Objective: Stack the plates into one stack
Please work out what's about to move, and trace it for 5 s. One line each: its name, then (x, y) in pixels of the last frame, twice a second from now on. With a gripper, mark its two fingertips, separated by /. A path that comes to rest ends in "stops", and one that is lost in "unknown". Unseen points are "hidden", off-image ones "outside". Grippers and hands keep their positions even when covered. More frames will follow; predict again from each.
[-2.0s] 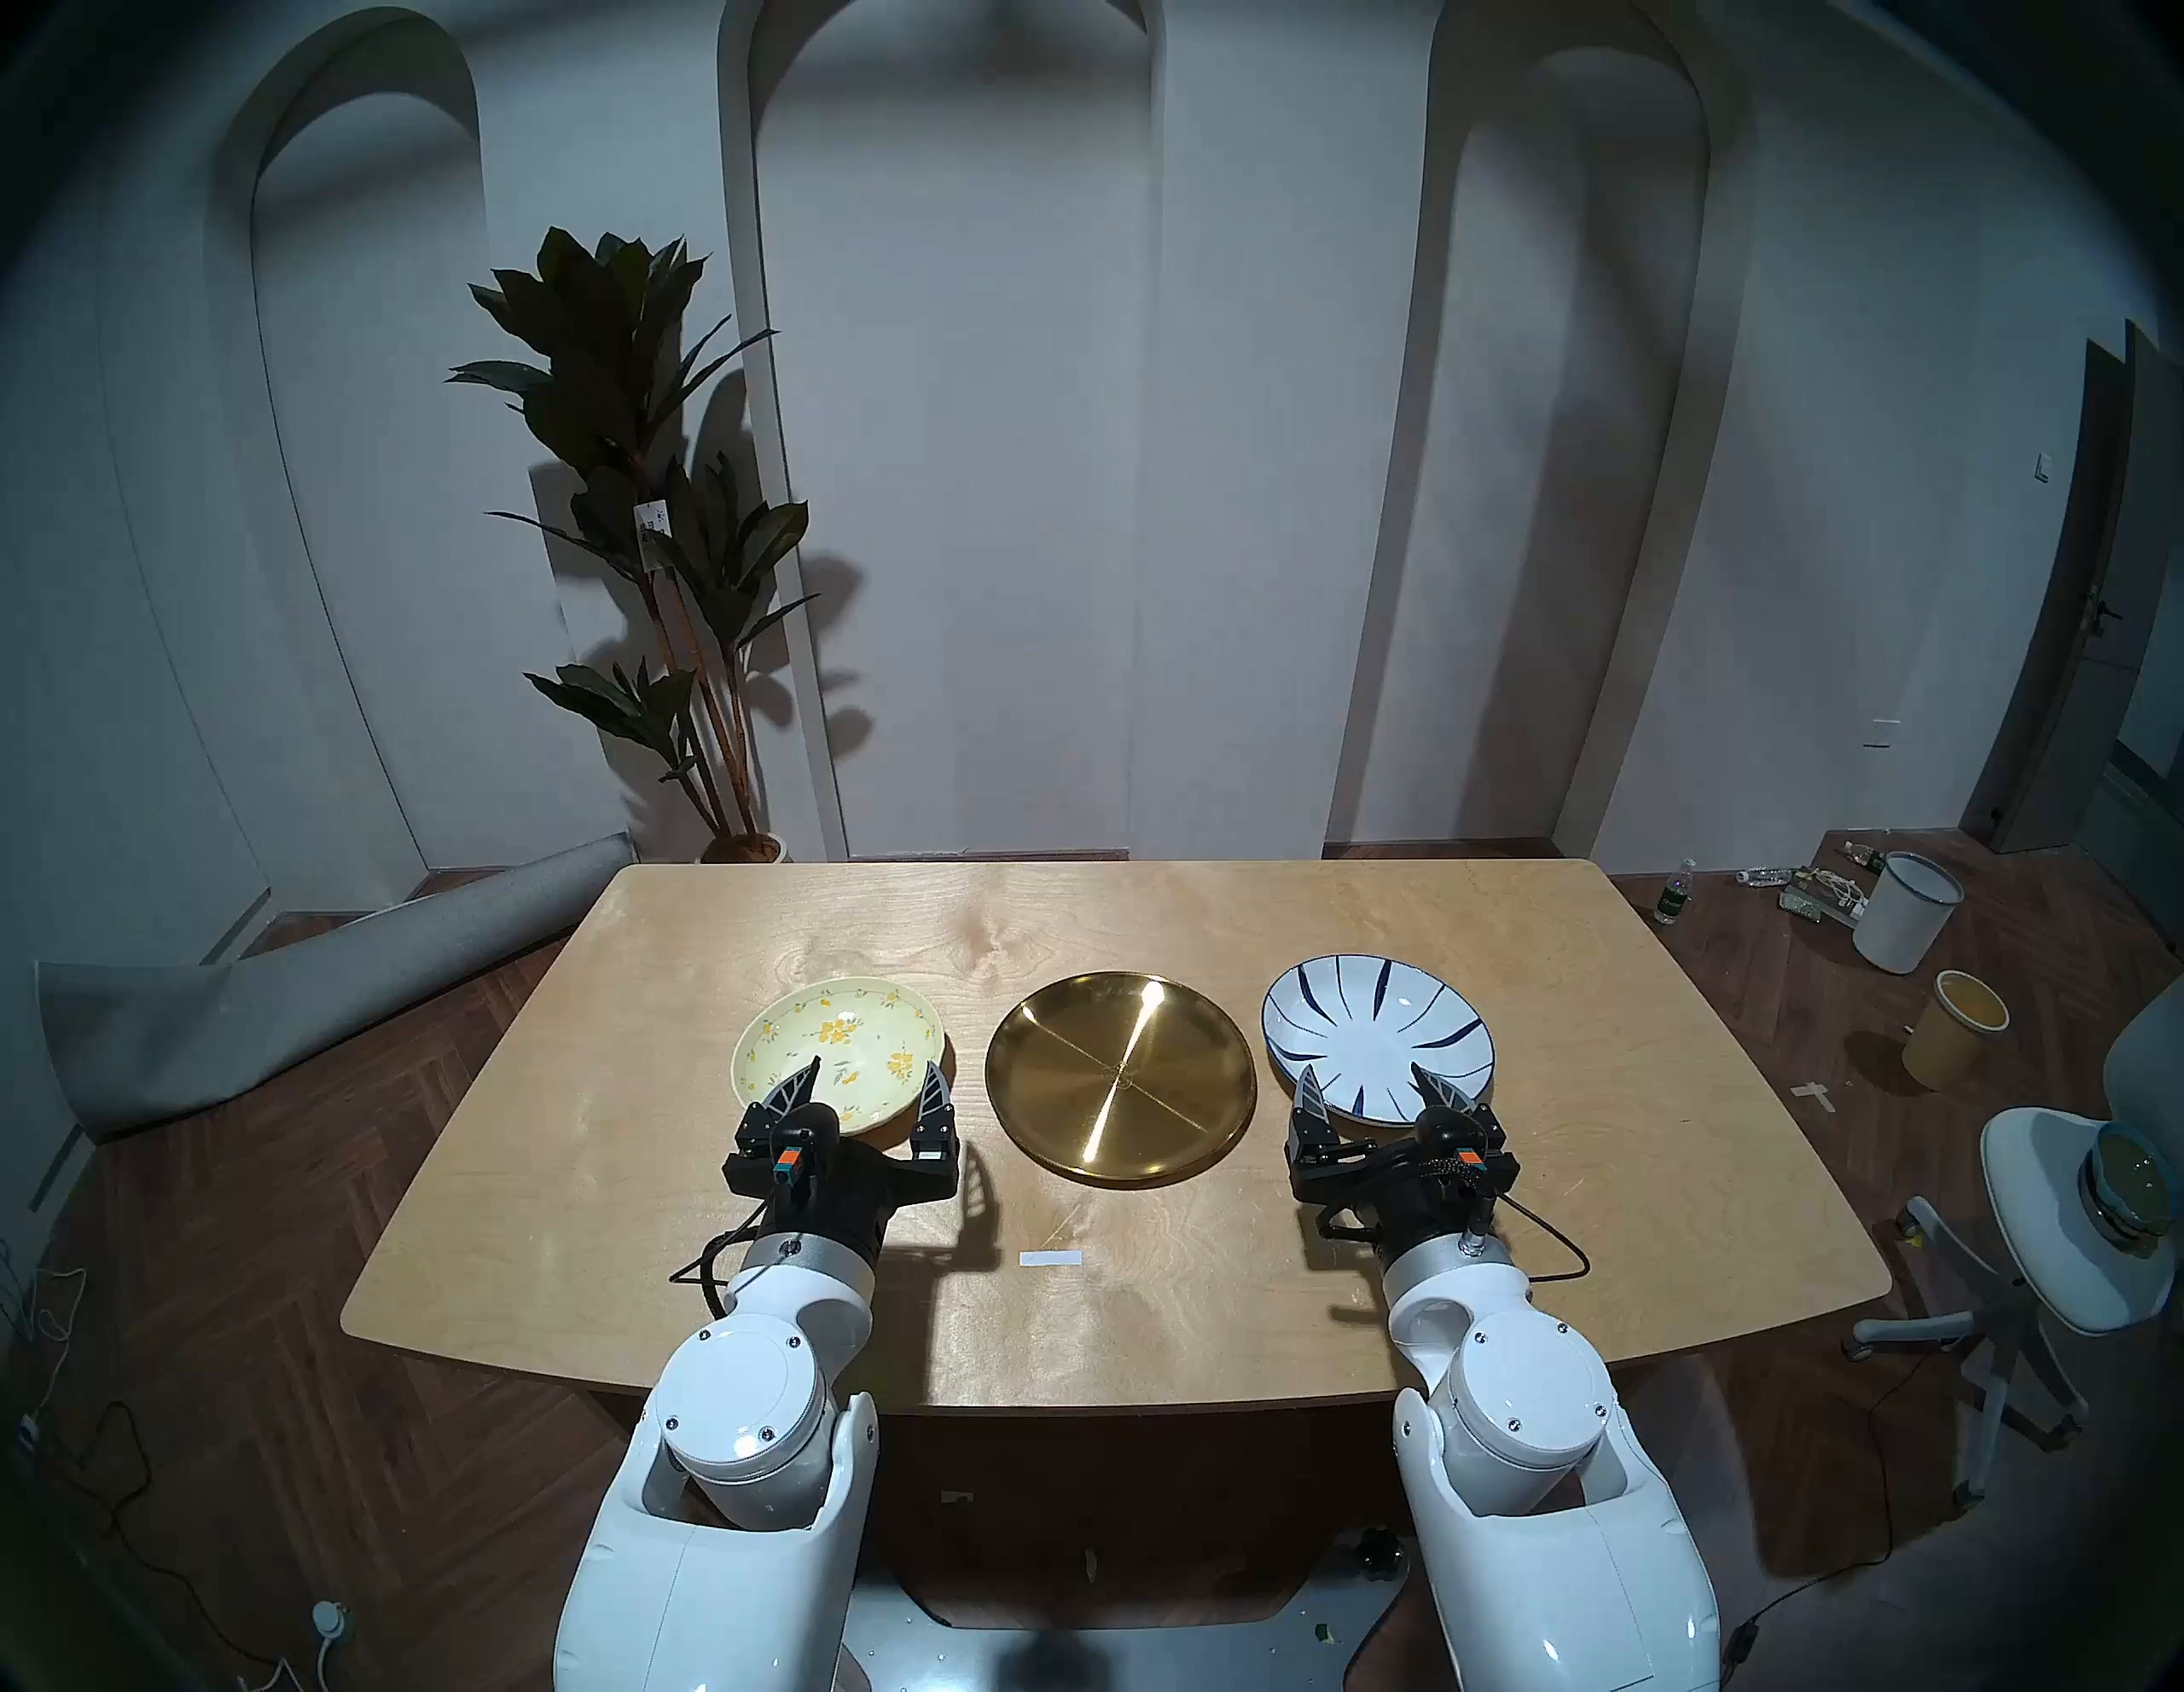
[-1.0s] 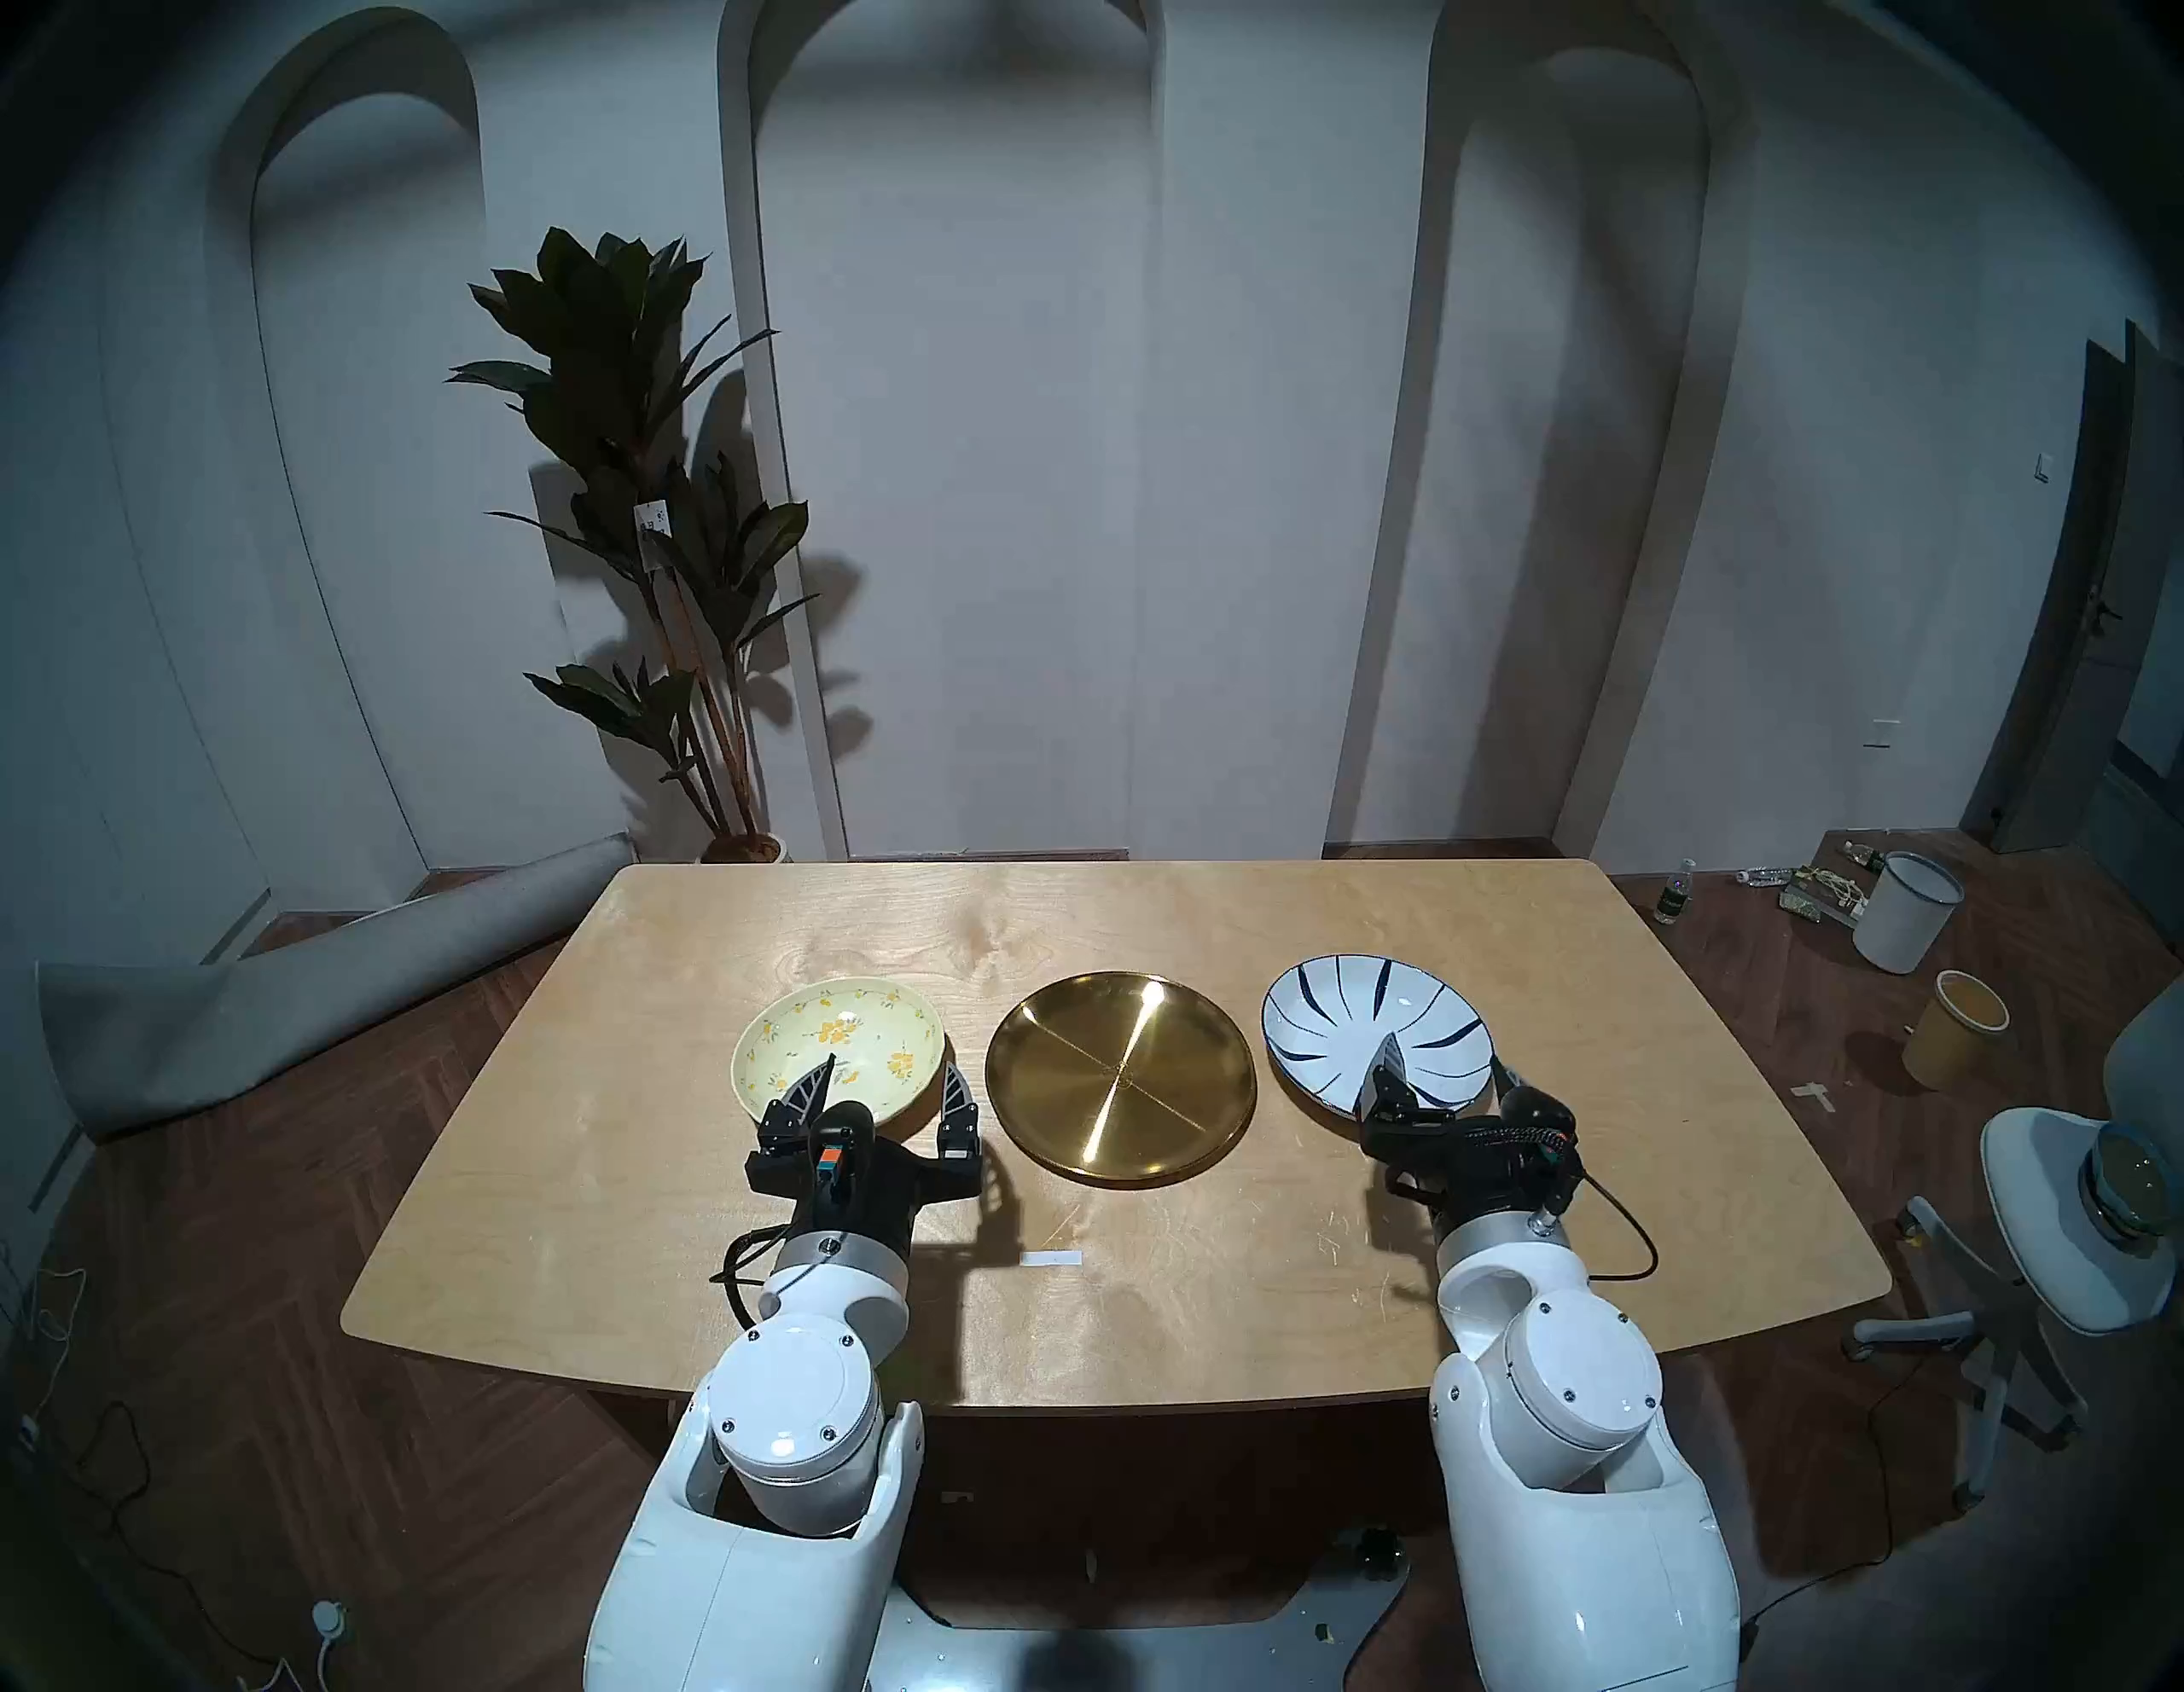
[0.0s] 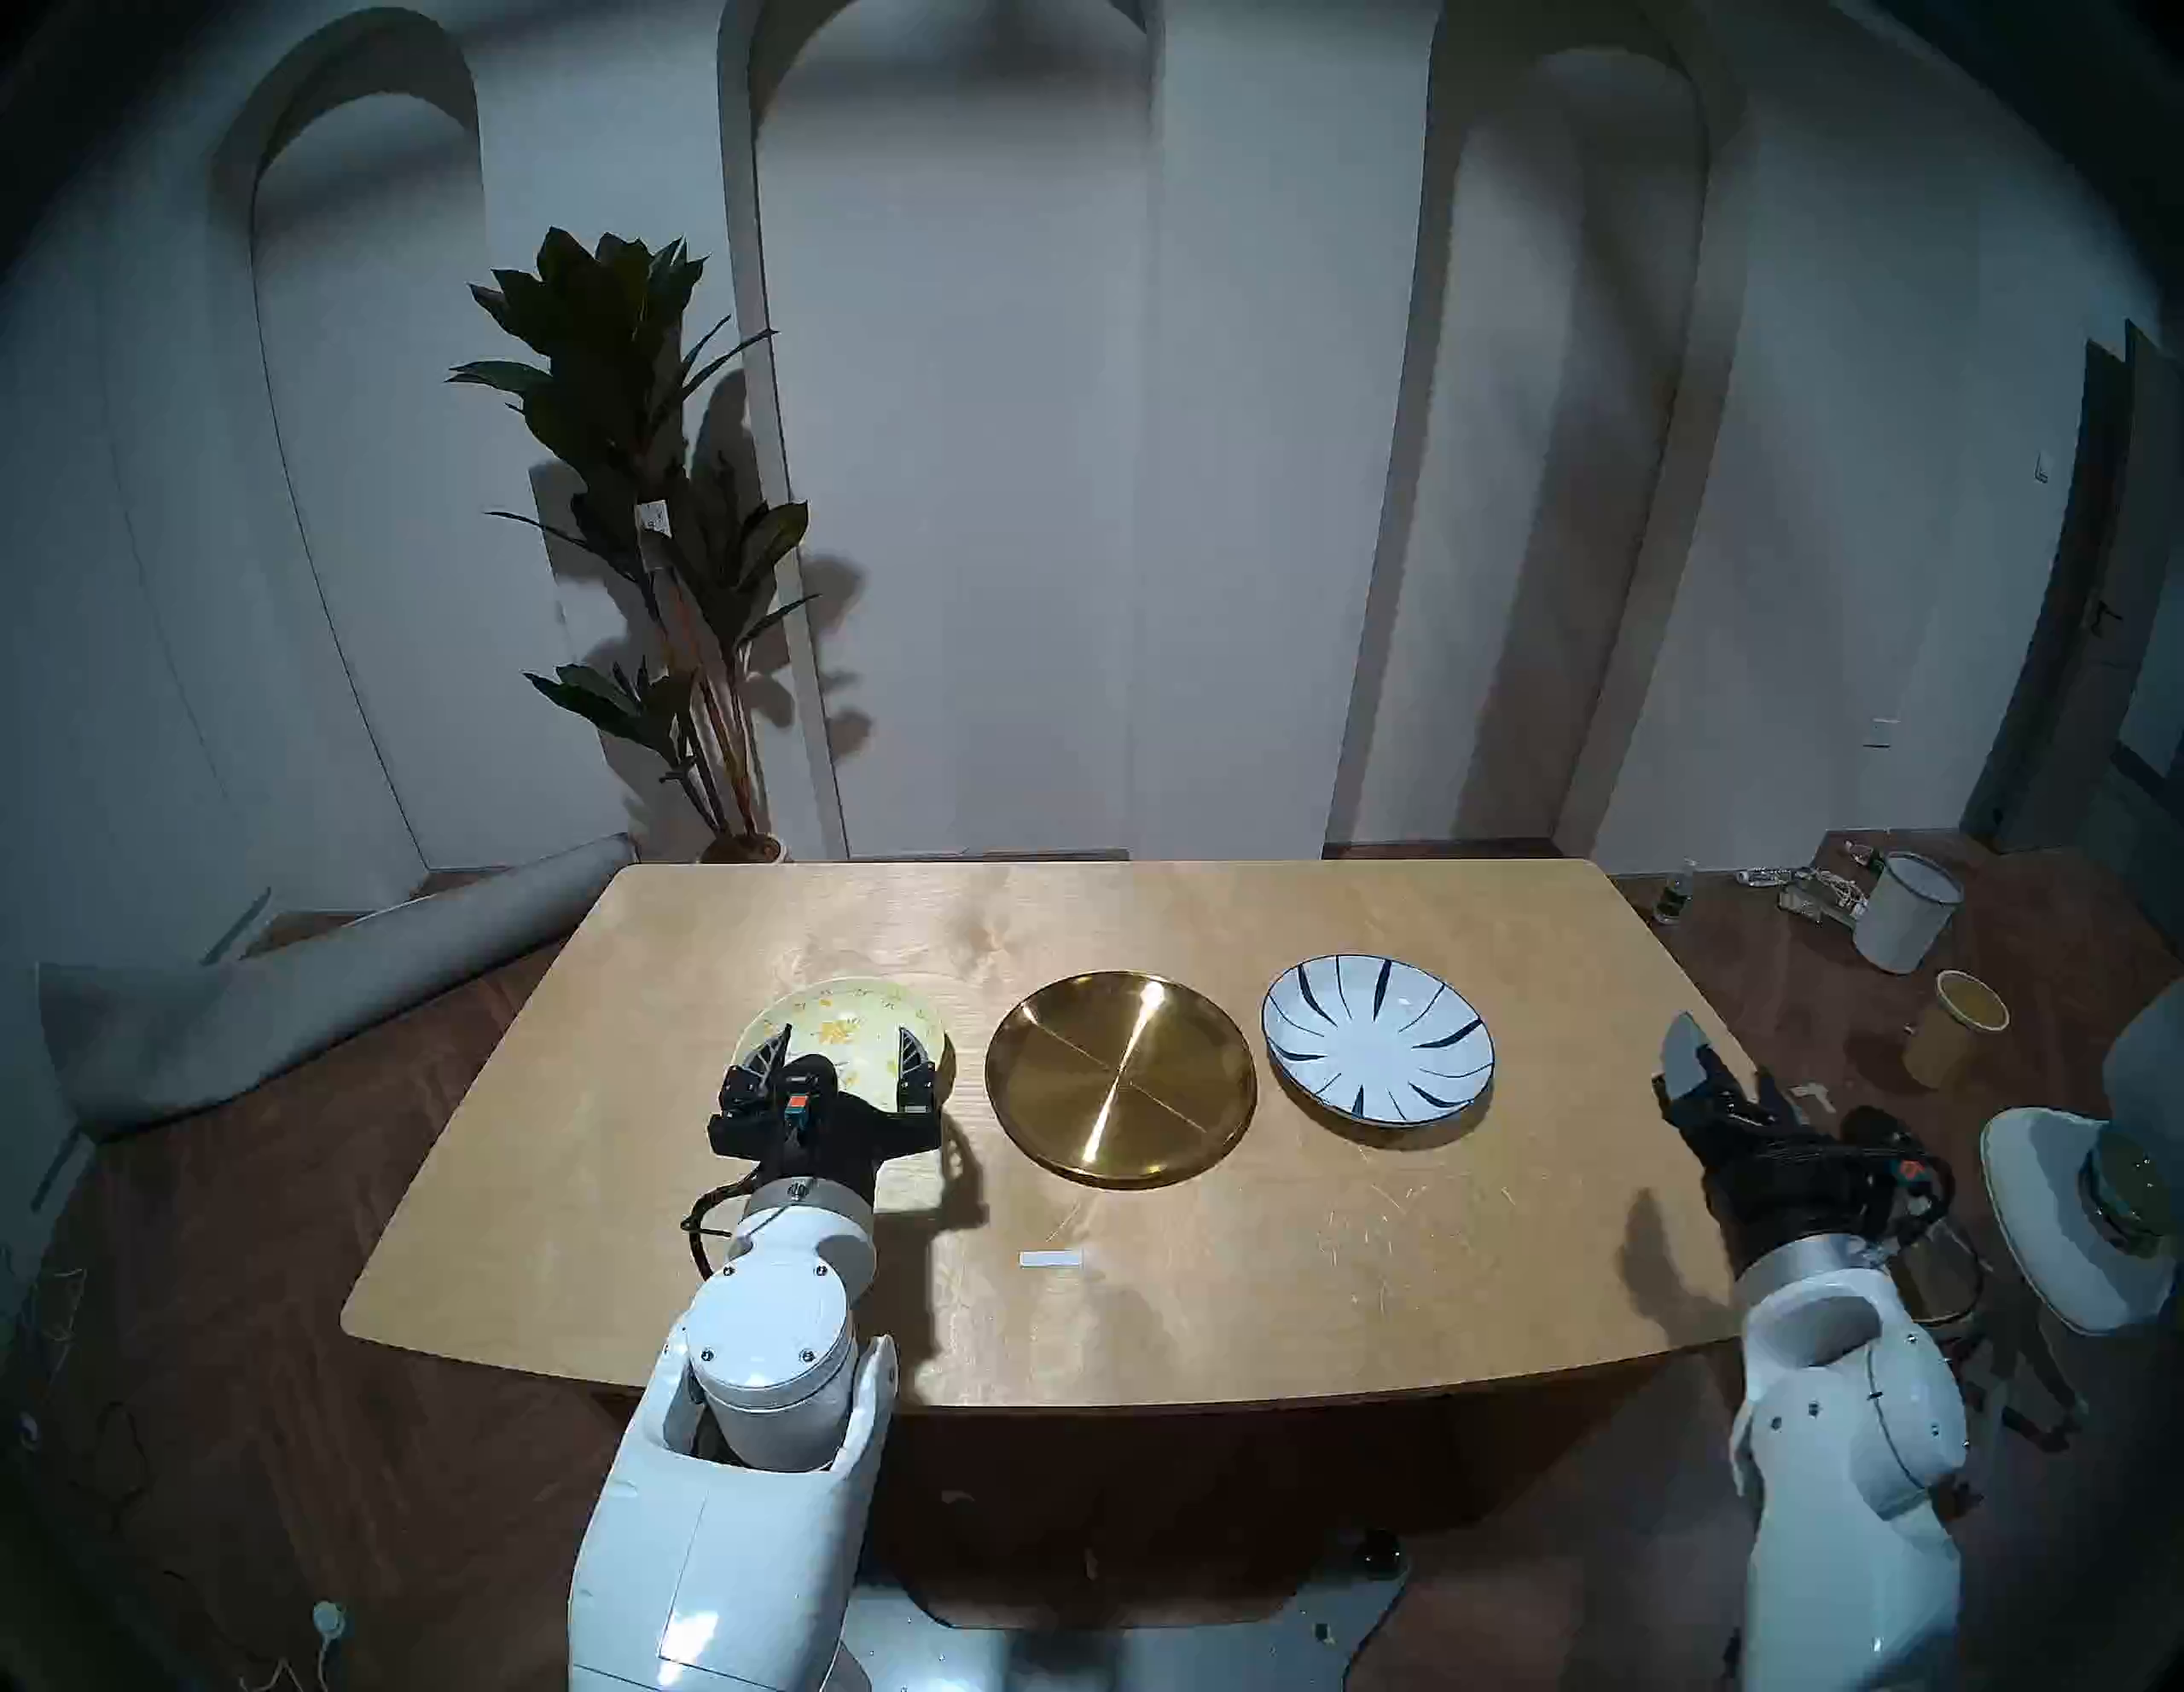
robot's left gripper: (785, 1037)/(892, 1036) (794, 1038)/(900, 1037) (802, 1048)/(910, 1048) (807, 1056)/(917, 1056) (804, 1050)/(915, 1049) (812, 1075)/(924, 1079) (797, 1080)/(911, 1078) (764, 1049)/(876, 1031) (754, 1054)/(866, 1034) (727, 1059)/(840, 1036) (698, 1065)/(810, 1038)
robot's right gripper: (1735, 1062)/(1660, 1009) (1866, 1089)/(1806, 1033) (1752, 1062)/(1714, 1006) (1631, 1022)/(1615, 967) (1606, 1032)/(1570, 987) (1644, 1067)/(1605, 1015) (1600, 1073)/(1566, 1015) (1542, 1077)/(1511, 1016) (1486, 1070)/(1457, 1010) (1453, 1046)/(1425, 986) (1416, 1039)/(1383, 982)

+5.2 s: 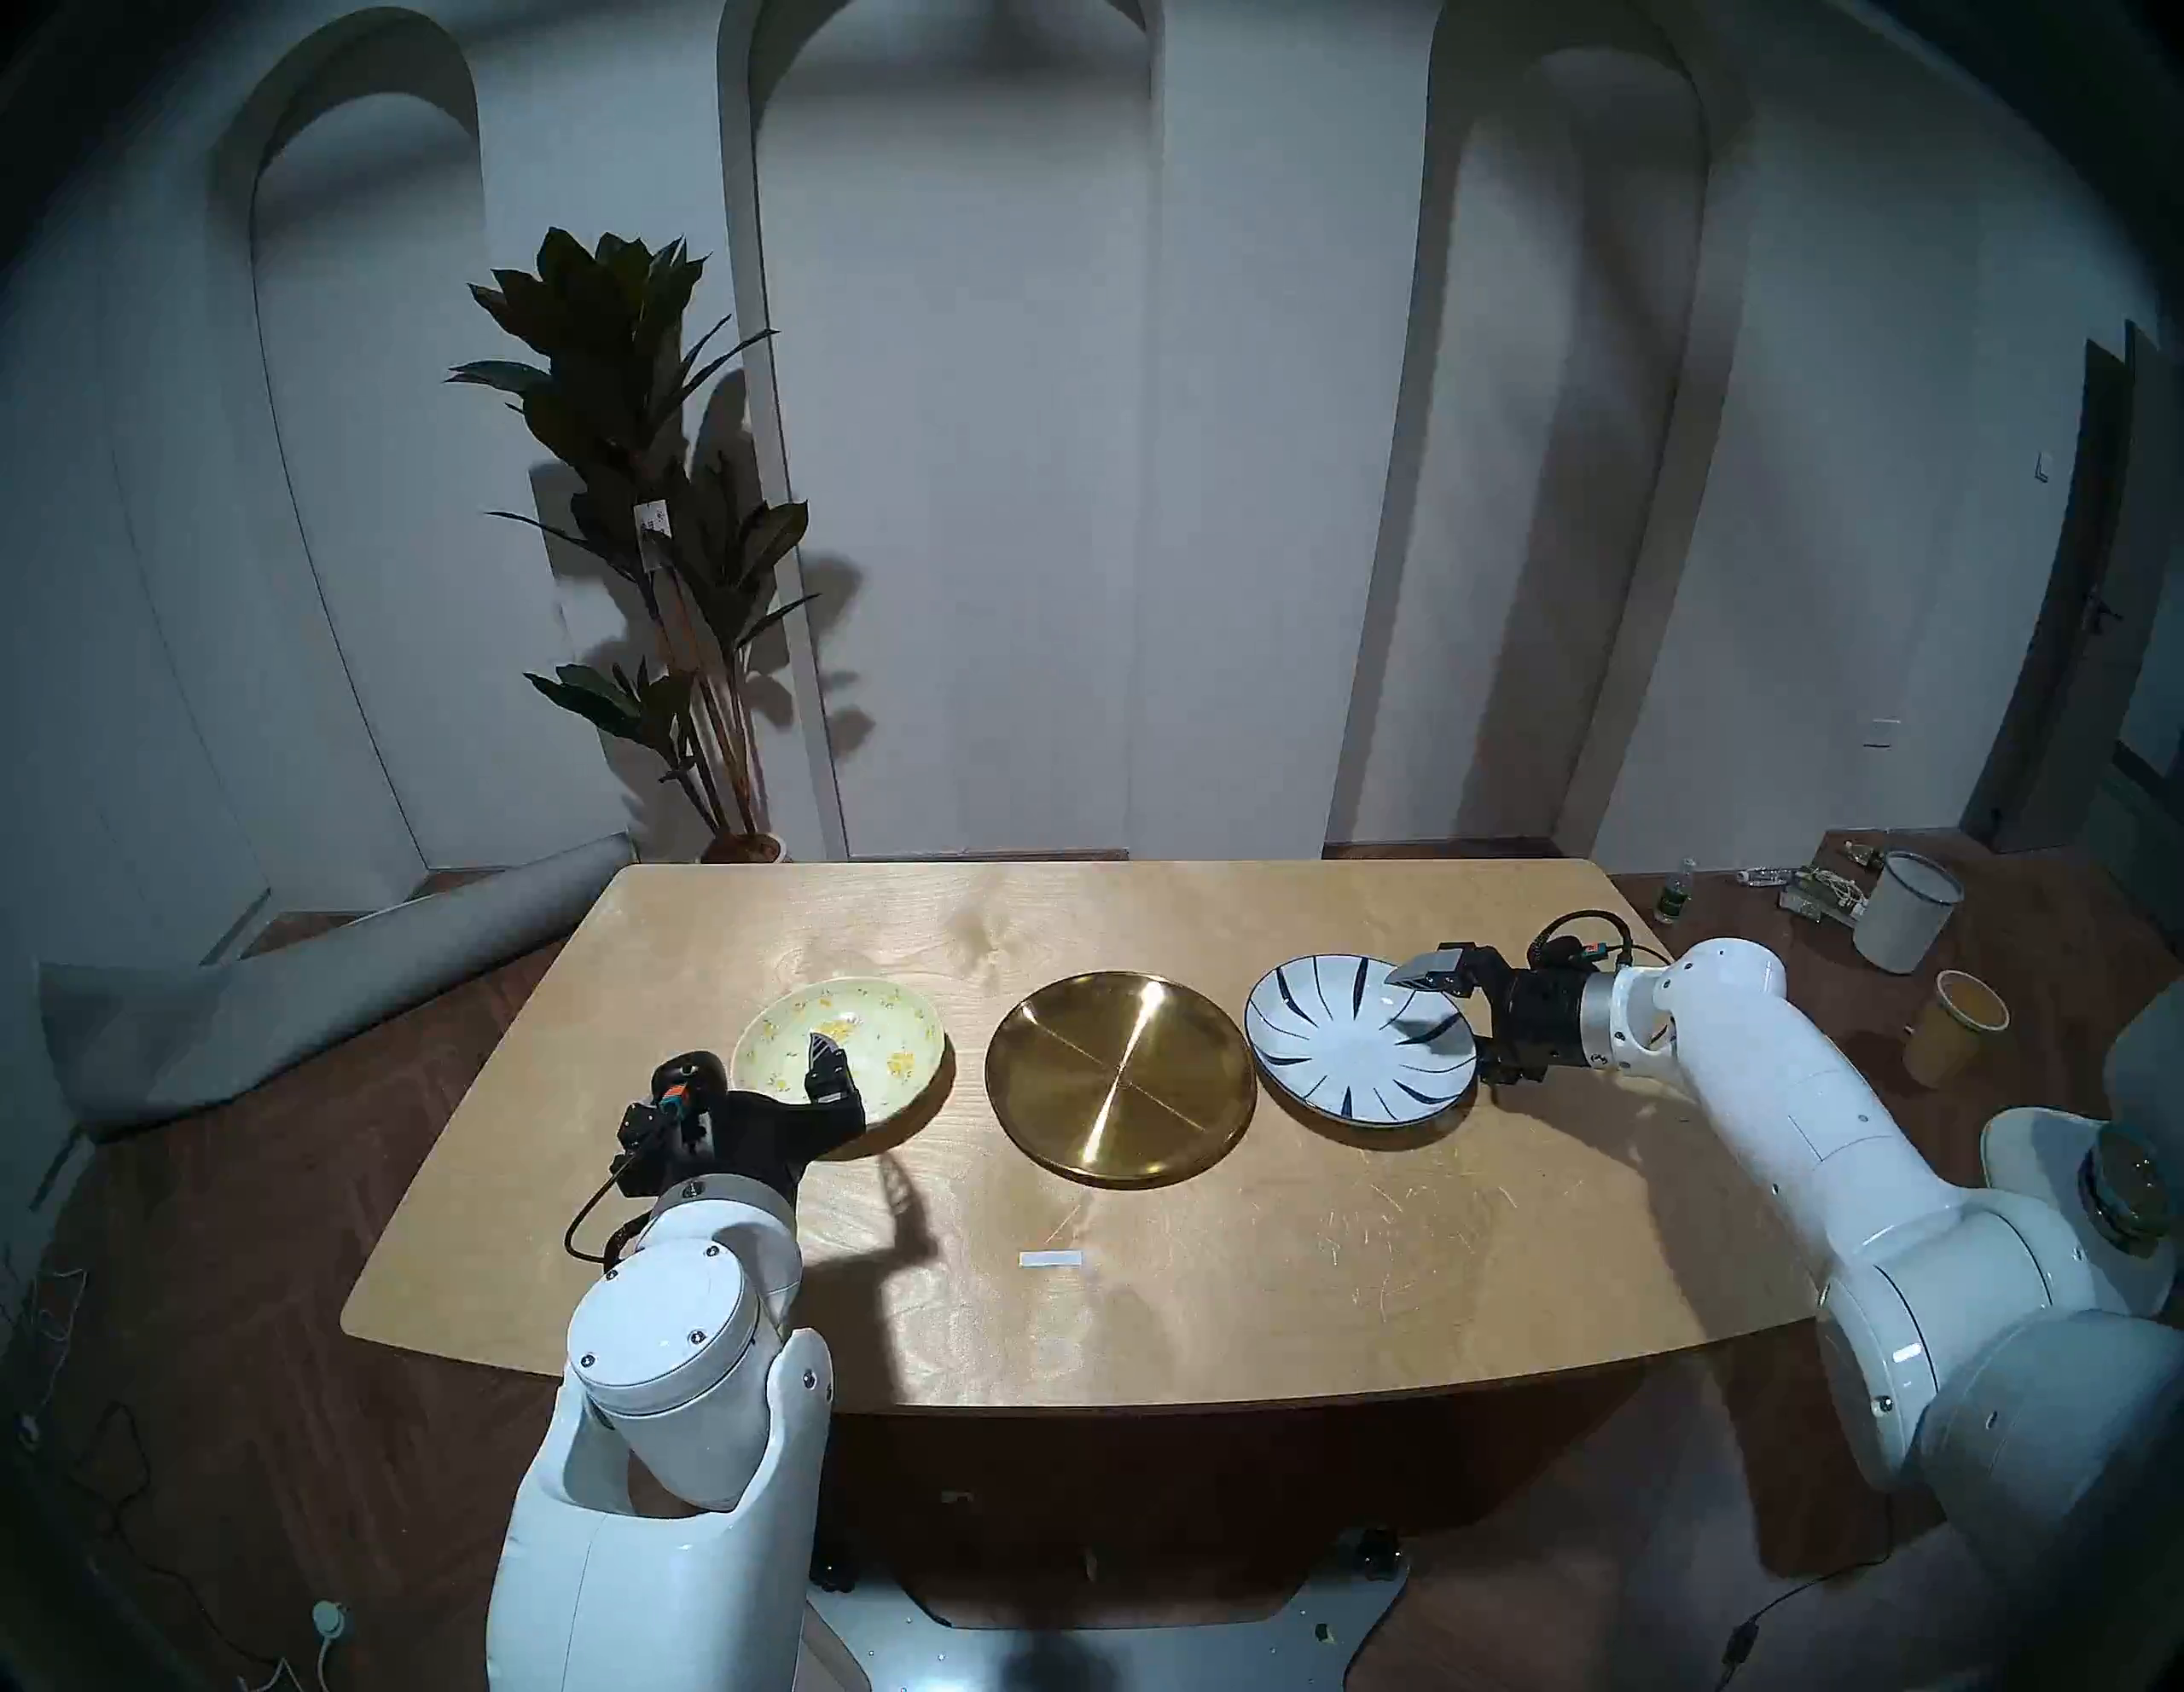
white plate with dark stripes: (1362, 1040) (1331, 1044) (1344, 1032) (1365, 1013) (1371, 1034) (1363, 1023) (1348, 986) (1315, 953) (1262, 940) (1203, 933) (1159, 948)
robot's left gripper: (693, 1072)/(804, 1043) (680, 1087)/(789, 1054) (673, 1097)/(782, 1064) (686, 1091)/(795, 1060) (705, 1104)/(817, 1076) (708, 1104)/(820, 1077) (691, 1098)/(801, 1070) (670, 1095)/(778, 1063) (652, 1039)/(759, 998) (631, 961)/(740, 913) (599, 970)/(710, 918)
robot's right gripper: (1408, 1038)/(1374, 981) (1384, 1040)/(1382, 1037) (1393, 1024)/(1391, 1021) (1412, 1001)/(1411, 998) (1421, 1019)/(1420, 1016) (1409, 1018)/(1408, 1015) (1403, 966)/(1402, 963) (1372, 935)/(1371, 932) (1316, 932)/(1314, 929) (1255, 910)/(1253, 908) (1216, 925)/(1214, 923)

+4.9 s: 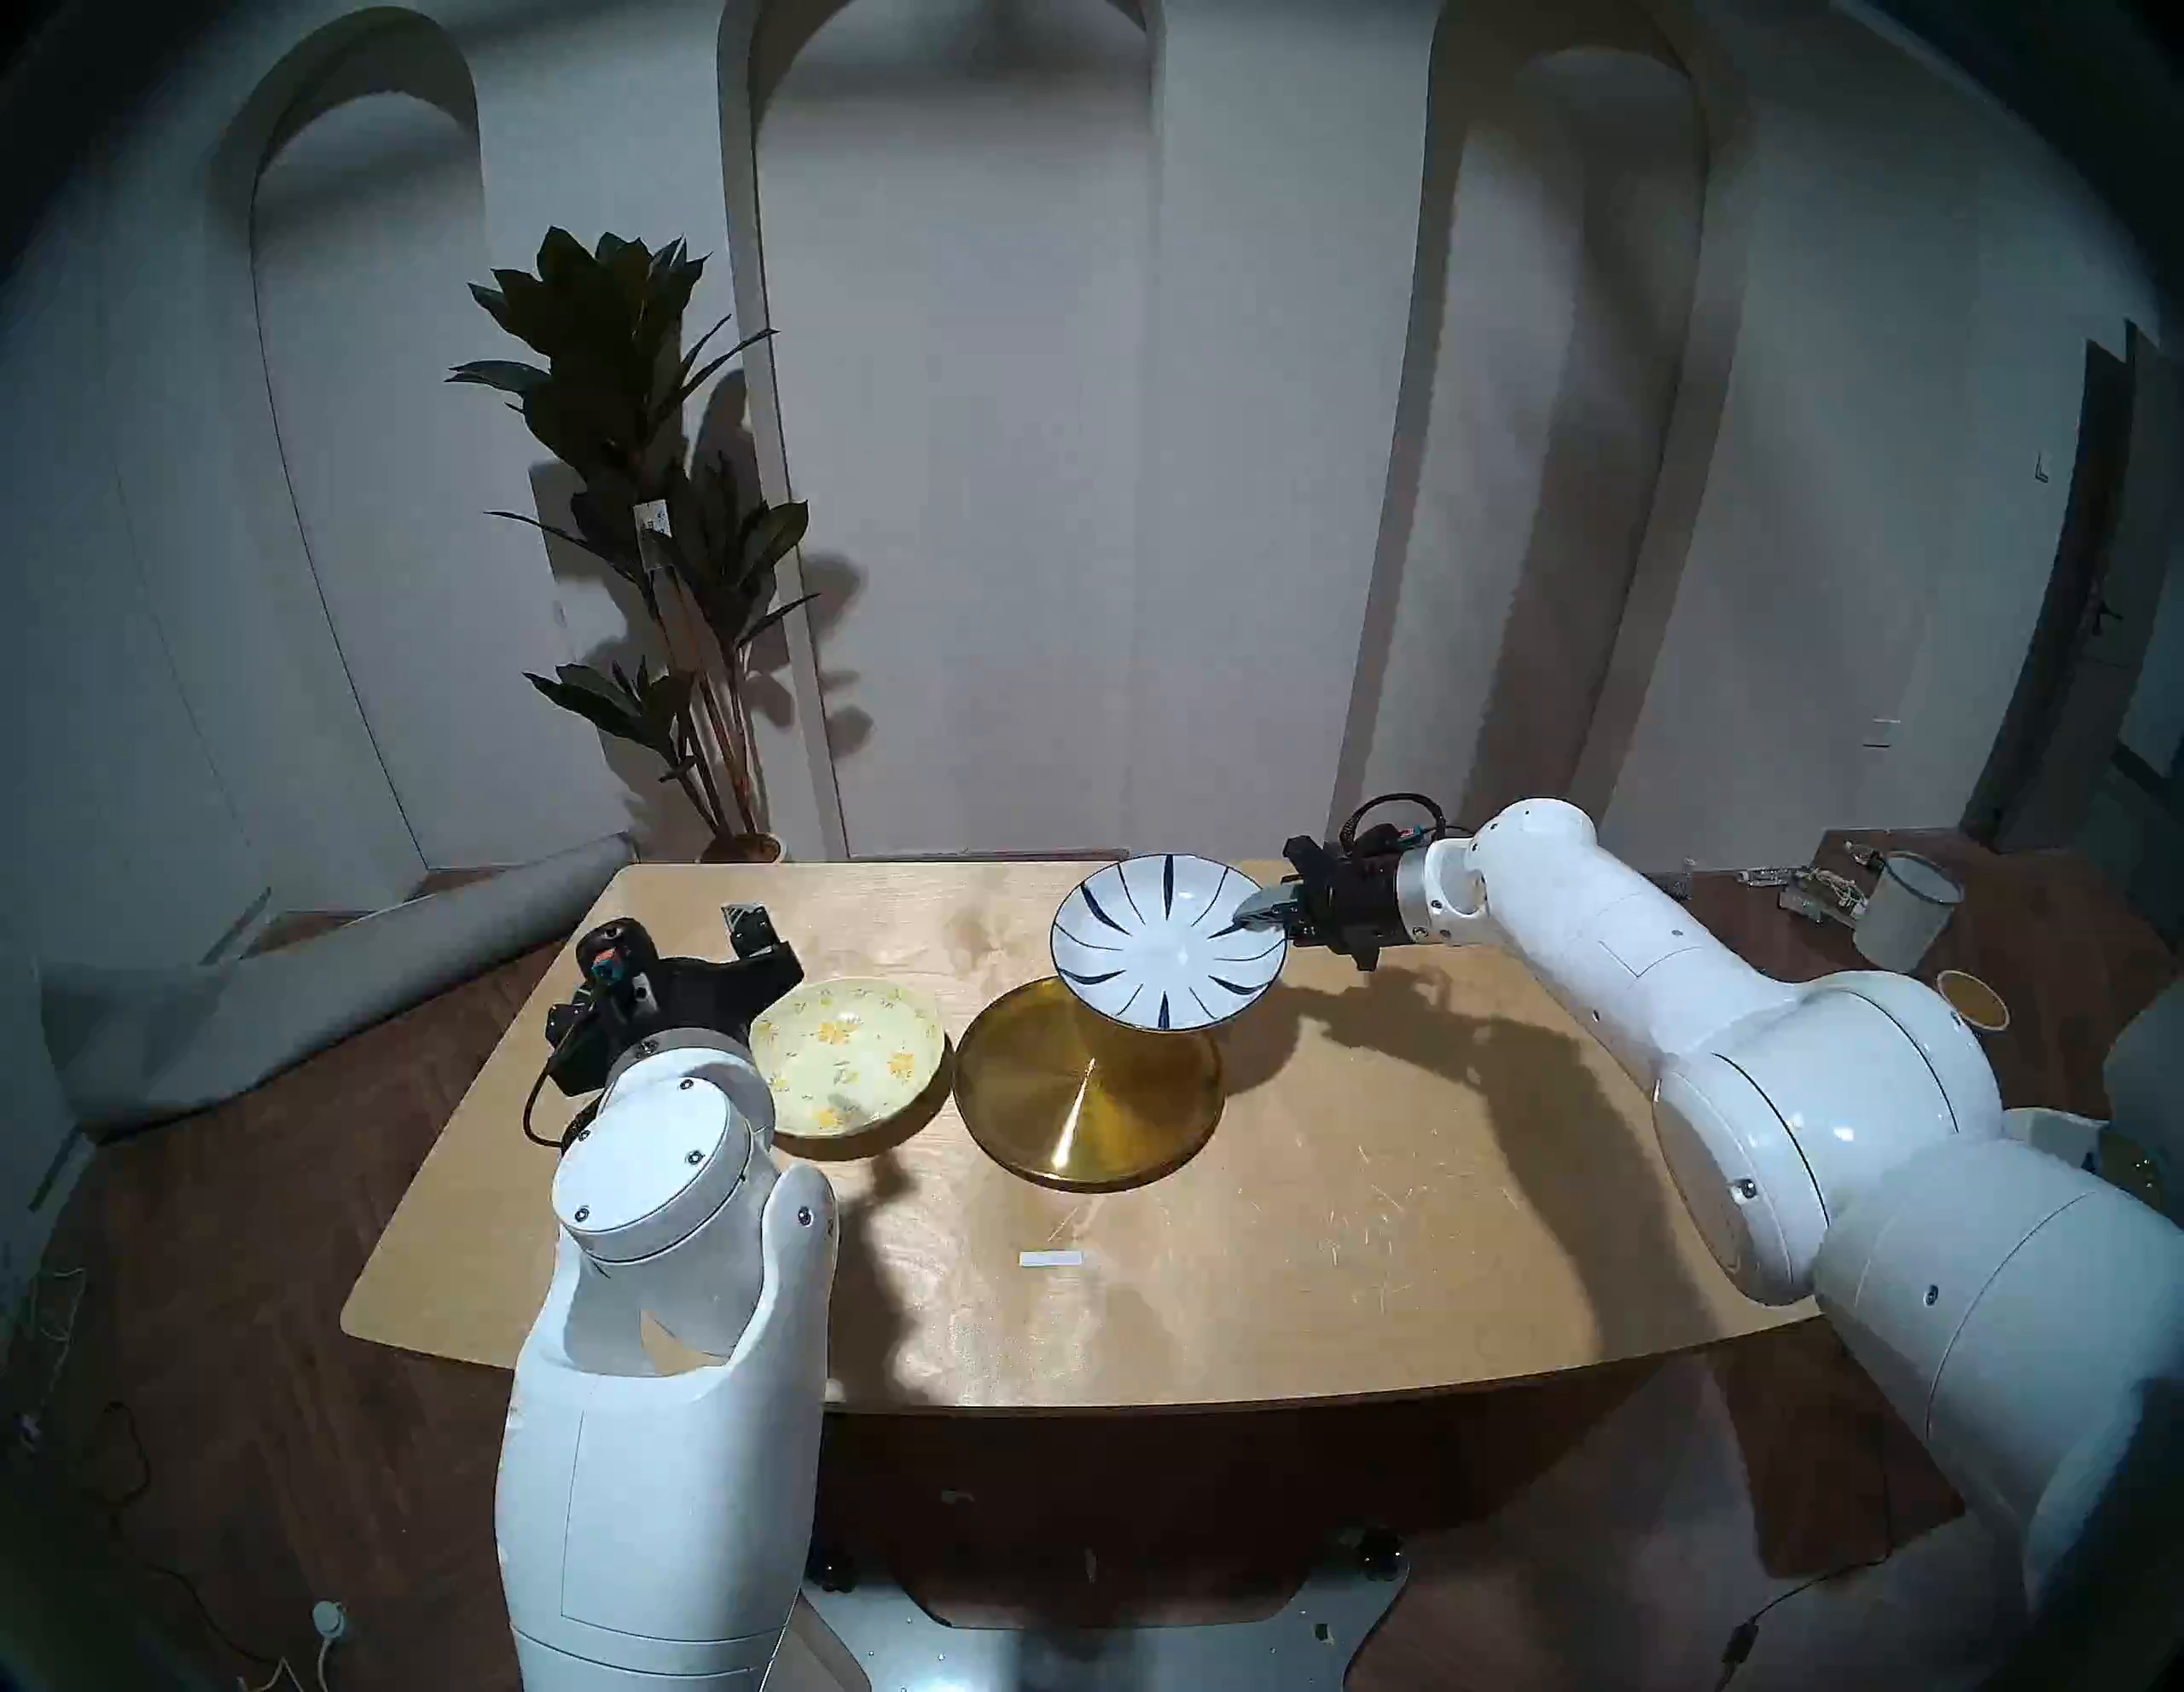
white plate with dark stripes: (1167, 942) (1126, 972) (1095, 996) (1103, 1021) (1115, 1038) (1123, 1051) (1123, 1057) stops
robot's left gripper: (604, 968)/(714, 916) (600, 953)/(715, 909) (578, 959)/(692, 924) (569, 949)/(681, 919) (536, 929)/(643, 907) (542, 876)/(646, 869) (552, 870)/(653, 869) (554, 865)/(654, 866) (554, 864)/(654, 867) (550, 863)/(651, 866) (579, 852)/(679, 859)
robot's right gripper: (1224, 918)/(1222, 916) (1182, 946)/(1180, 943) (1147, 962)/(1145, 960) (1150, 980)/(1147, 978) (1164, 999)/(1161, 997) (1162, 1001)/(1160, 999) (1174, 1020)/(1172, 1017) (1161, 1017)/(1158, 1015) (1156, 1027)/(1154, 1025) (1165, 1026)/(1114, 987) (1211, 978)/(1155, 947)

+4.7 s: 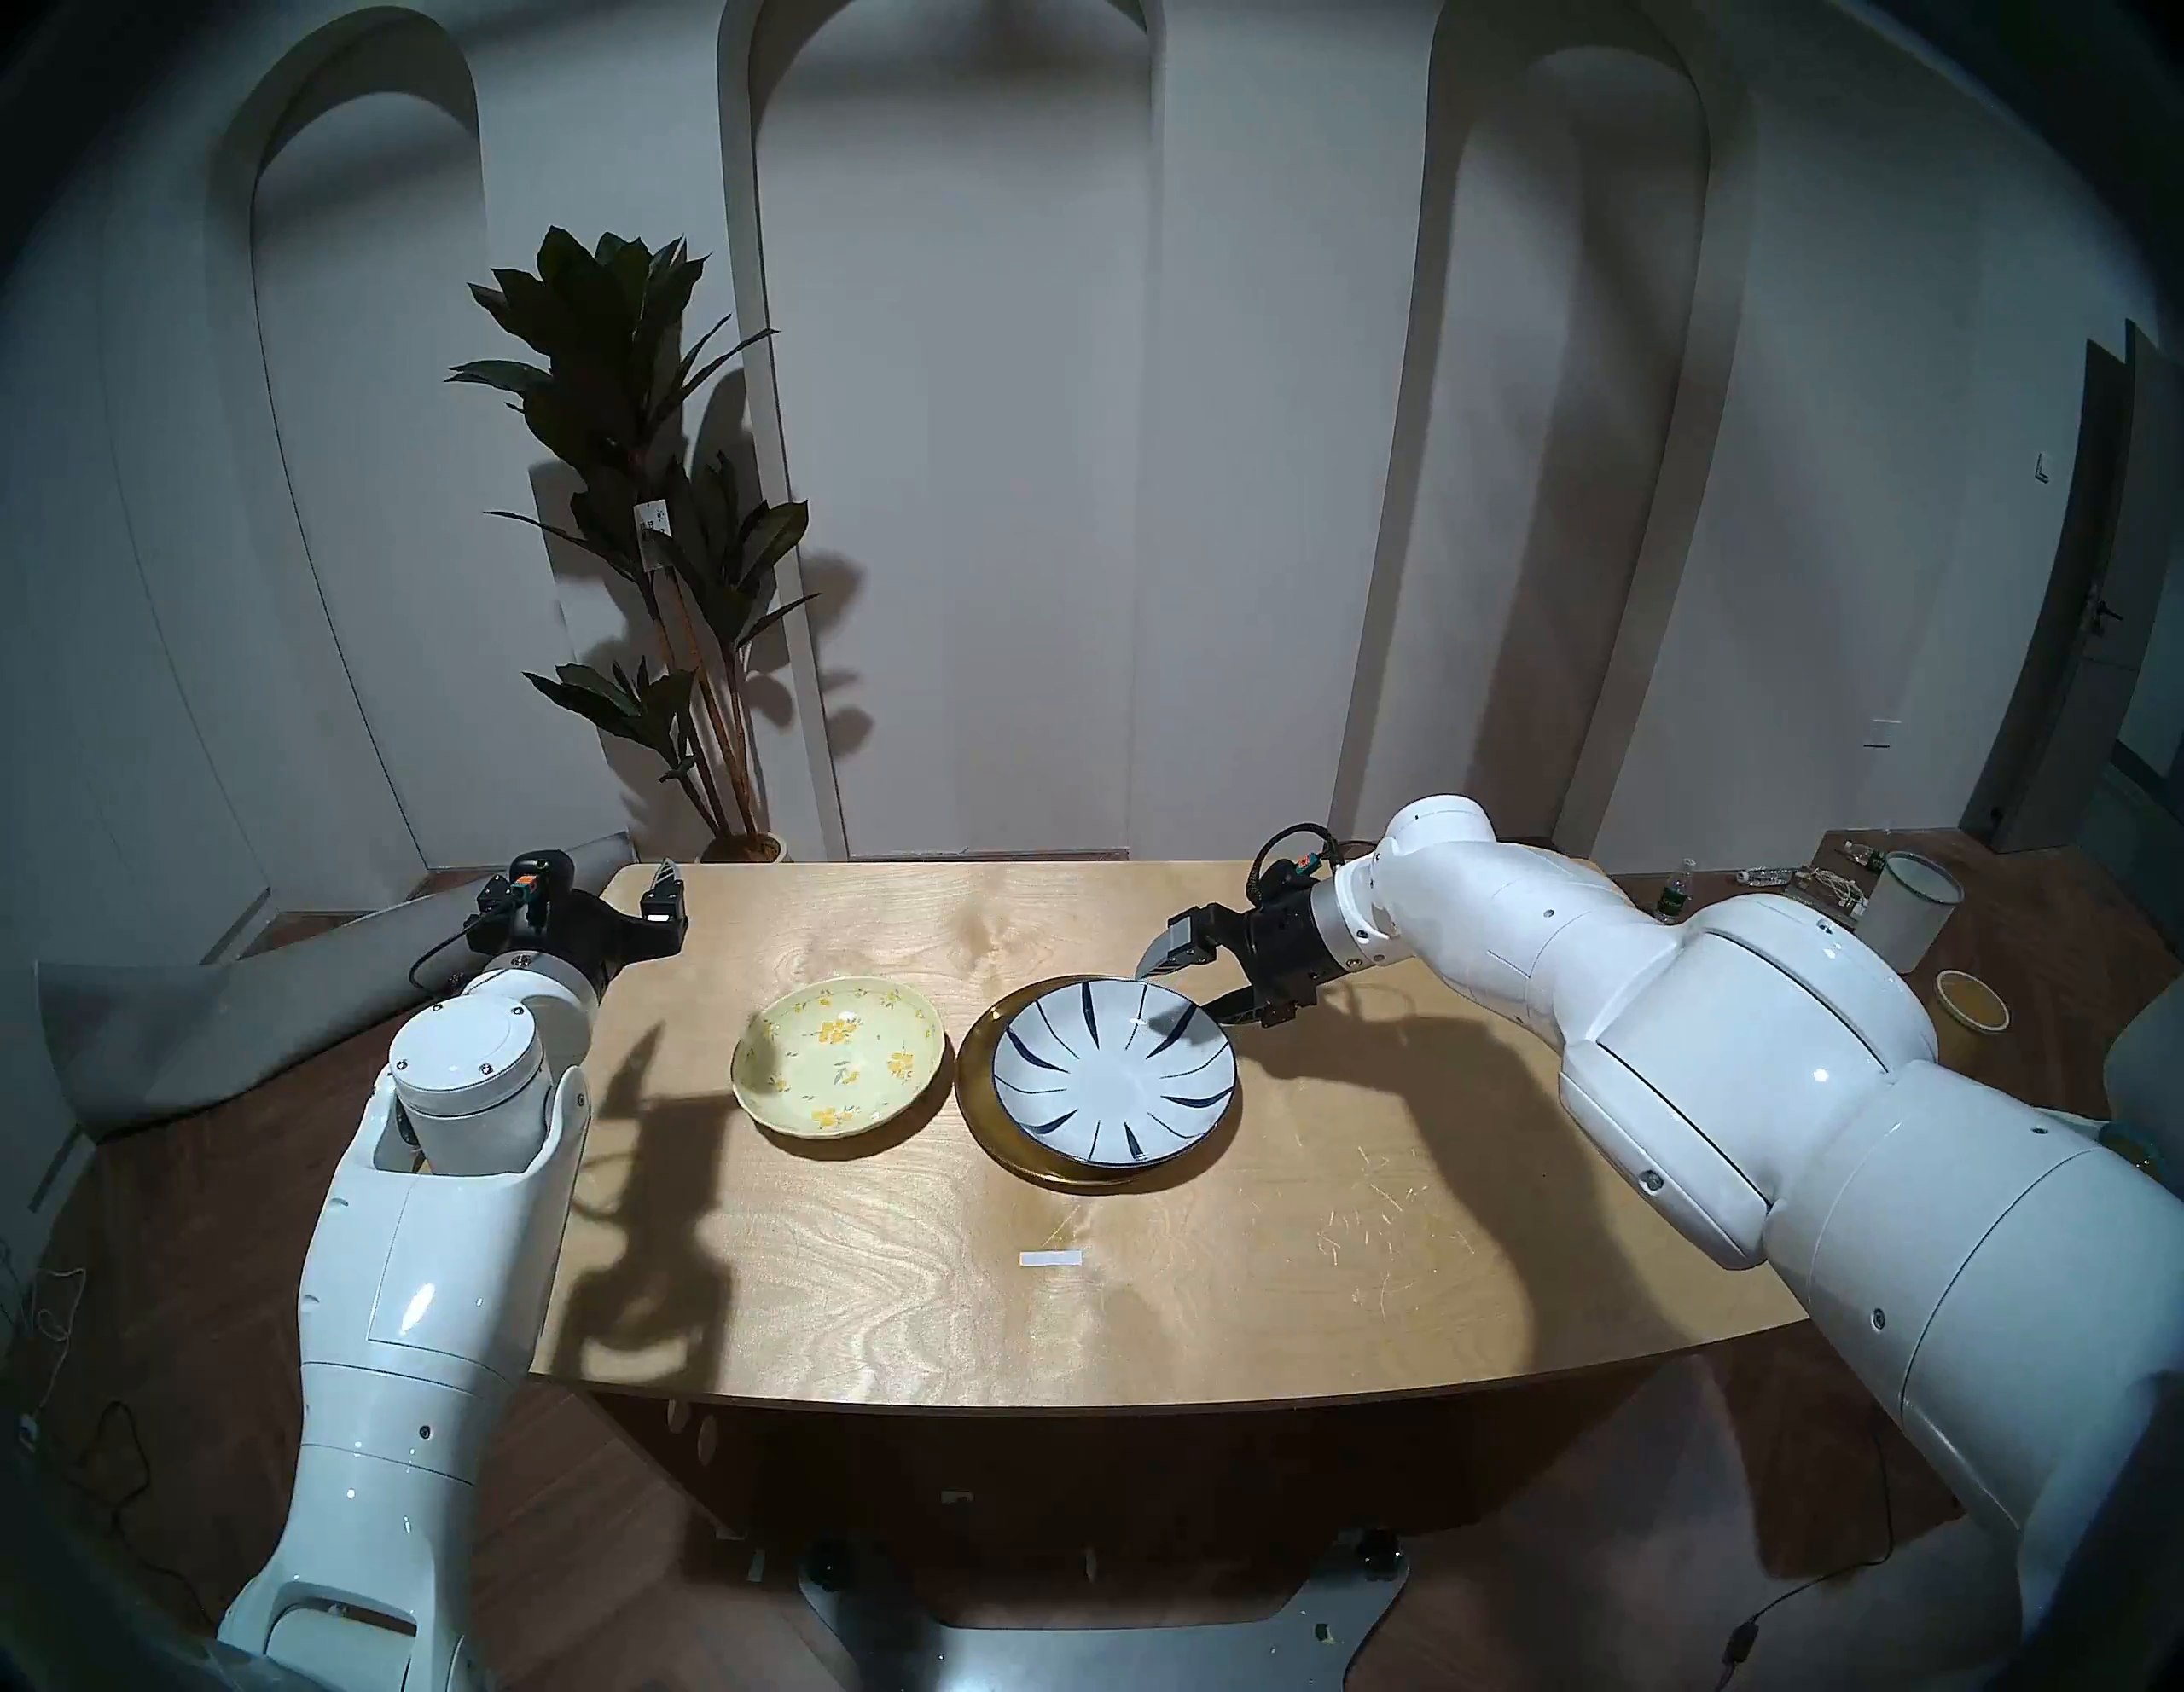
robot's left gripper: (551, 863)/(652, 866) (605, 849)/(704, 864) (569, 838)/(667, 863) (563, 847)/(658, 877) (636, 871)/(726, 904) (678, 876)/(766, 908) (676, 858)/(764, 885) (688, 846)/(776, 869) (689, 850)/(777, 873) (698, 847)/(784, 872) (669, 852)/(754, 879)
robot's right gripper: (1180, 1018)/(1125, 982) (1224, 955)/(1171, 924) (1282, 923)/(1236, 889) (1294, 1044)/(1247, 1020) (1328, 973)/(1280, 969) (1344, 889)/(1297, 902) (1345, 867)/(1297, 889) (1341, 795)/(1290, 826) (1338, 836)/(1285, 876) (1373, 819)/(1312, 863) (1479, 811)/(1405, 847)

